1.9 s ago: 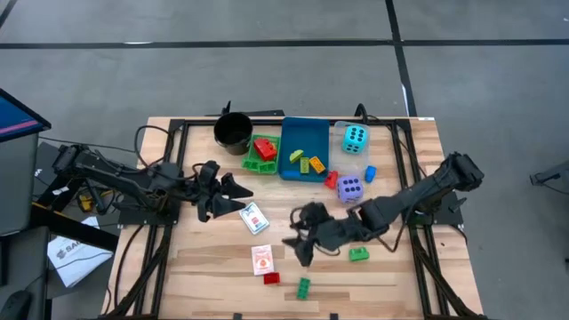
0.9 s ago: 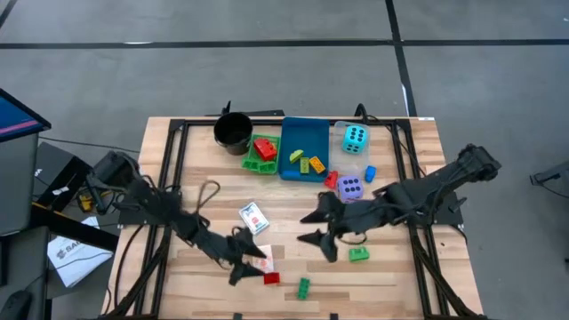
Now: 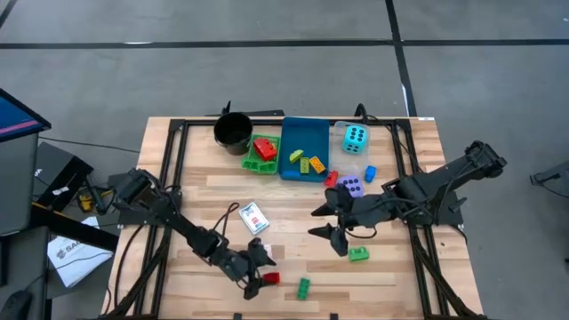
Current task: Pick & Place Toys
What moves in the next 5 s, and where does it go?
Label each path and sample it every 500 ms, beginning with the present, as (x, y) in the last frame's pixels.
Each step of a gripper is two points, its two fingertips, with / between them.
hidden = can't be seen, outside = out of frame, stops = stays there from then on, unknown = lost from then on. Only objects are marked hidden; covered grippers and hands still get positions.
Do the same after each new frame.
red wedge block: (271, 278) (271, 278) (271, 278) (272, 281) (272, 284) (272, 288) (273, 236) (242, 201) (243, 203) (244, 200) (254, 196)
robot's left gripper: (276, 266)/(276, 284) (274, 264)/(274, 283) (276, 268)/(276, 287) (283, 276)/(283, 295) (279, 282)/(278, 298) (277, 288)/(277, 296) (280, 233)/(280, 240) (248, 194)/(248, 199) (250, 196)/(250, 202) (251, 194)/(250, 198) (261, 189)/(260, 190)
robot's right gripper: (309, 232)/(311, 216) (310, 232)/(313, 215) (310, 232)/(313, 215) (310, 231)/(312, 214) (310, 231)/(312, 214) (310, 231)/(312, 214) (304, 230)/(306, 213) (296, 213)/(300, 196) (291, 194)/(296, 180) (290, 193)/(295, 178) (289, 198)/(292, 178)

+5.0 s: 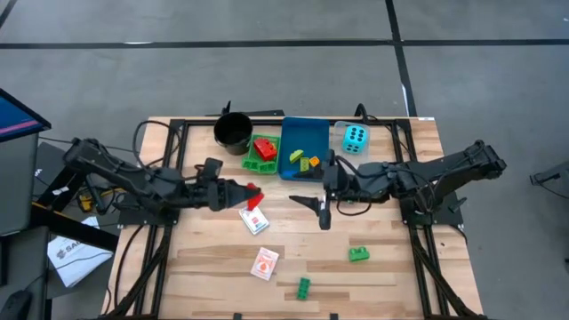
red wedge block: (254, 196) (266, 192) (270, 190) (273, 189) (279, 189) (281, 191) (281, 192) (281, 191) (284, 187) (290, 179) (294, 155)
robot's left gripper: (261, 189)/(260, 190) (277, 186)/(276, 186) (277, 183)/(275, 183) (280, 183)/(279, 182) (291, 186)/(289, 184) (288, 186)/(286, 184) (289, 187)/(287, 186) (289, 186)/(287, 185) (289, 185)/(287, 183) (271, 176)/(269, 178) (215, 134)/(217, 143)
robot's right gripper: (289, 198)/(292, 178) (289, 202)/(290, 181) (288, 208)/(287, 185) (278, 207)/(278, 175) (268, 215)/(267, 183) (268, 211)/(267, 179) (268, 210)/(267, 179) (267, 206)/(267, 181) (267, 205)/(268, 181) (273, 196)/(274, 172) (277, 163)/(287, 147)

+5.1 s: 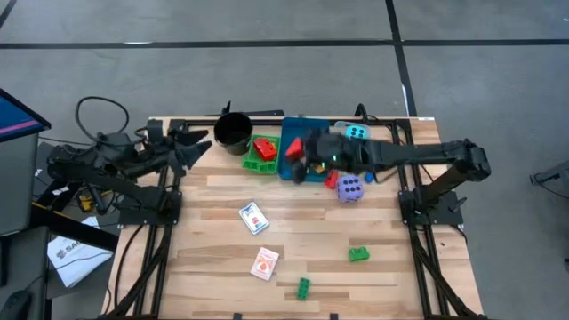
red wedge block: (294, 149) (294, 139) (289, 153) (287, 161) stops
robot's left gripper: (211, 133)/(215, 143) (210, 133)/(214, 145) (210, 133)/(215, 145) (217, 138)/(224, 150) (273, 161)/(281, 176) (297, 180)/(307, 190) (297, 177)/(307, 187) (299, 180)/(308, 193) (298, 179)/(307, 192) (297, 174)/(306, 187) (297, 174)/(306, 186)
robot's right gripper: (281, 155)/(293, 141) (282, 143)/(296, 138) (276, 150)/(293, 145) (278, 150)/(294, 142) (321, 170)/(335, 152) (361, 191)/(369, 168) (349, 192)/(359, 170) (341, 211)/(344, 188) (347, 204)/(354, 182) (340, 201)/(347, 179) (340, 201)/(347, 178)

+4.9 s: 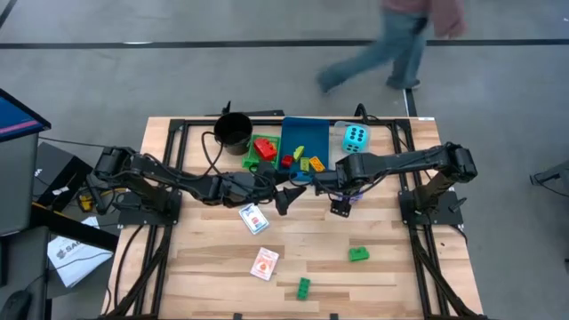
robot's left gripper: (297, 174)/(306, 186) (297, 174)/(306, 186) (297, 177)/(306, 190) (295, 173)/(304, 186) (292, 169)/(303, 179) stops
robot's right gripper: (340, 201)/(347, 178) (333, 203)/(335, 179) (335, 196)/(340, 173) (353, 201)/(359, 180) (359, 218)/(358, 196) (367, 213)/(366, 196) (367, 203)/(367, 187) (364, 193)/(370, 181) (360, 191)/(369, 172) (351, 197)/(360, 178) (347, 207)/(351, 185)

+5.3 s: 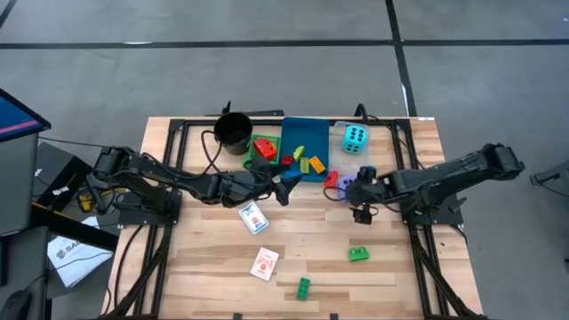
robot's right gripper: (350, 207)/(353, 185) (344, 195)/(345, 171) (350, 195)/(349, 172) (352, 197)/(349, 174) (352, 197)/(349, 175) (352, 195)/(349, 173) (350, 197)/(348, 175) (348, 196)/(345, 174) (343, 198)/(343, 177) (341, 200)/(343, 180) (341, 197)/(342, 182)

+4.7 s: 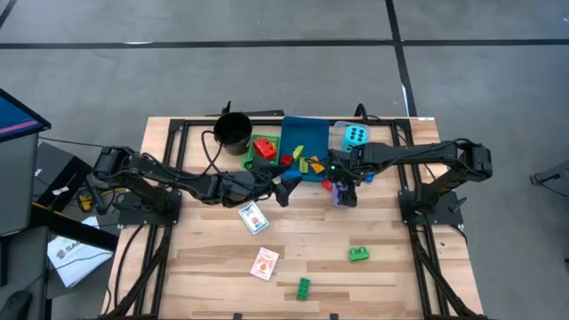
purple die: (345, 193) (345, 194) (346, 196) (344, 202) stops
robot's right gripper: (340, 198)/(342, 181) (341, 196)/(343, 182) (347, 191)/(349, 176) (345, 188)/(348, 175) (348, 192)/(353, 175) (346, 193)/(350, 175) (342, 195)/(347, 175) (342, 202)/(345, 183) (345, 208)/(344, 187) (343, 220)/(335, 198) (344, 214)/(338, 192)

